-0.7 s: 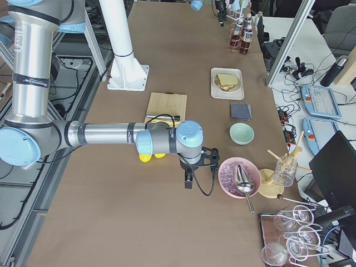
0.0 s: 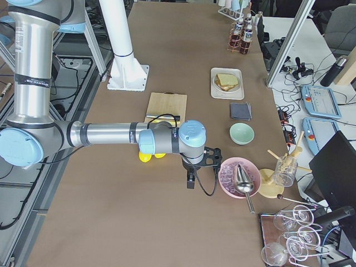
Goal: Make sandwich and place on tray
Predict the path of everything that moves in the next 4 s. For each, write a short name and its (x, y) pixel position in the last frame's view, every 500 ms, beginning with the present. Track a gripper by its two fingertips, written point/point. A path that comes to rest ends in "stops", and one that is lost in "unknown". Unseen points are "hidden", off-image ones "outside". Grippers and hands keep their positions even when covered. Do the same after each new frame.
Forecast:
robot's left gripper: outside/(214, 3) outside outside outside outside stops

